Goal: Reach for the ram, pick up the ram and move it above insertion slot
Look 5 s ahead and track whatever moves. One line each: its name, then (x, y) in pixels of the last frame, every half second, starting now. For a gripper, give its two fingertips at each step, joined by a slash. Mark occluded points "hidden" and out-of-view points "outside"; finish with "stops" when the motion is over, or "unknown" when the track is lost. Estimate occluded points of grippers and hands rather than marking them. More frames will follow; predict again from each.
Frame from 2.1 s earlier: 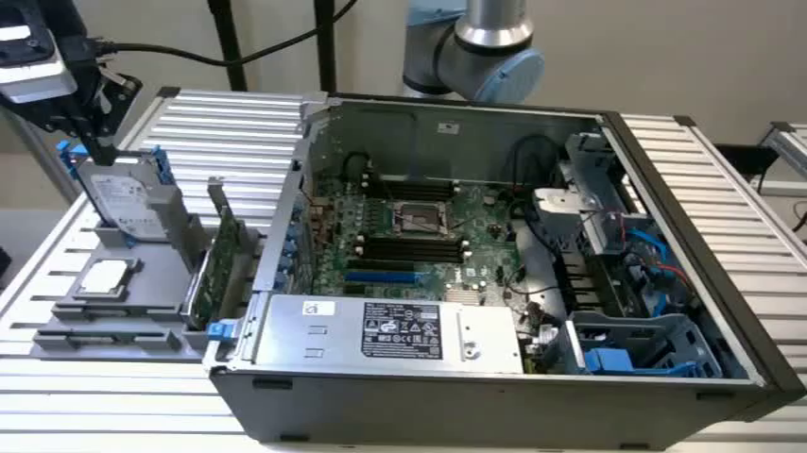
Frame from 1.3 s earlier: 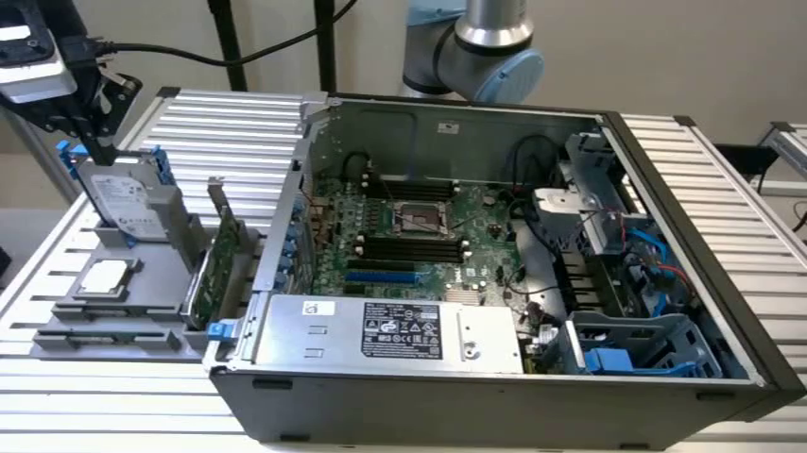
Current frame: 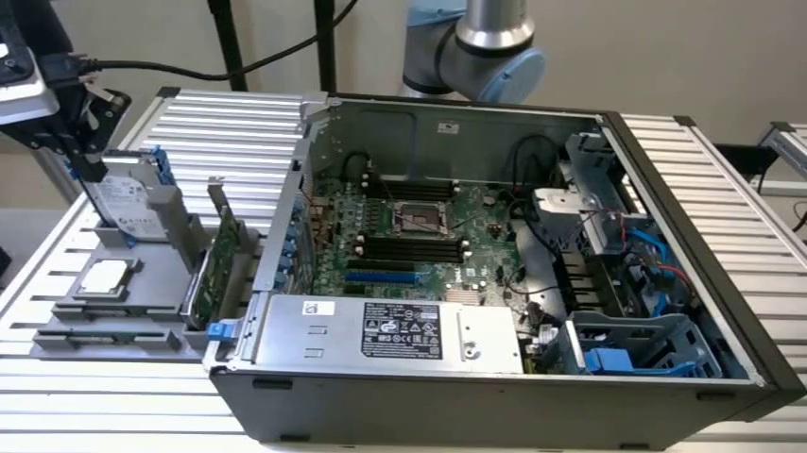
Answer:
black robot gripper: (91, 180)/(97, 179) (79, 199)/(85, 198) (65, 216)/(71, 215) (49, 232)/(56, 230) (30, 240)/(37, 239) stops

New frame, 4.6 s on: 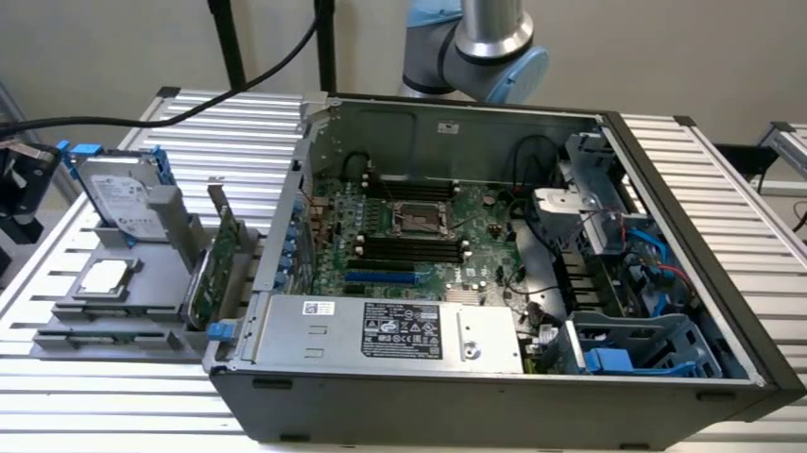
black robot gripper: (25, 243)/(32, 240) (27, 245)/(33, 241) (29, 246)/(35, 243) (30, 248)/(37, 244) (32, 251)/(37, 247) (34, 253)/(39, 249) stops

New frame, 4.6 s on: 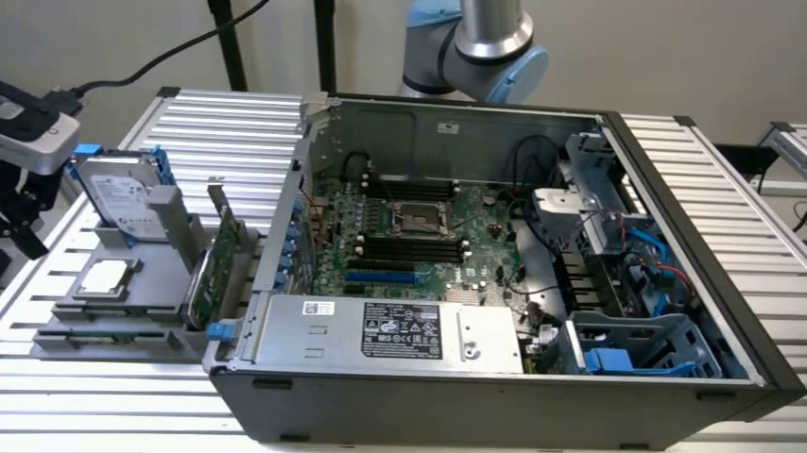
black robot gripper: (37, 257)/(40, 253) (37, 257)/(41, 253) (38, 258)/(42, 254) (39, 258)/(43, 254) (41, 259)/(45, 254) (43, 259)/(46, 255) (44, 259)/(48, 255) (45, 260)/(49, 255) (45, 260)/(49, 255) (43, 265)/(52, 251) (39, 272)/(56, 243)

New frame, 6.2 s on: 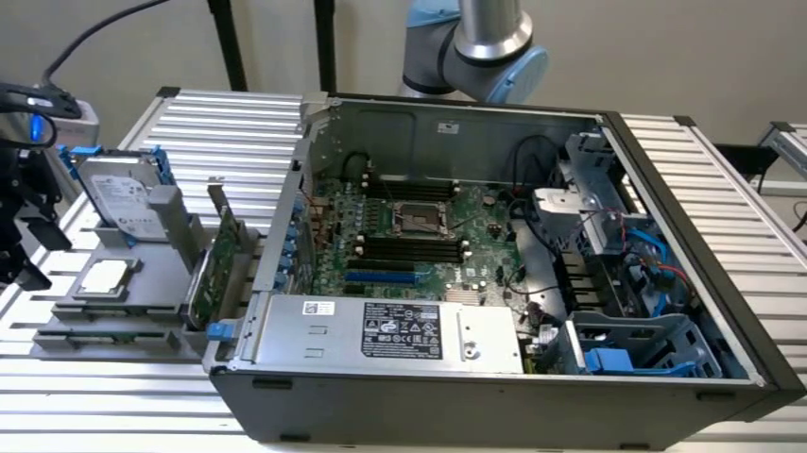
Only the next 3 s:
black robot gripper: (44, 287)/(64, 248) (49, 294)/(68, 254) (54, 300)/(73, 260) (58, 306)/(78, 266) (63, 312)/(83, 271) (68, 317)/(87, 277) (73, 322)/(90, 282)

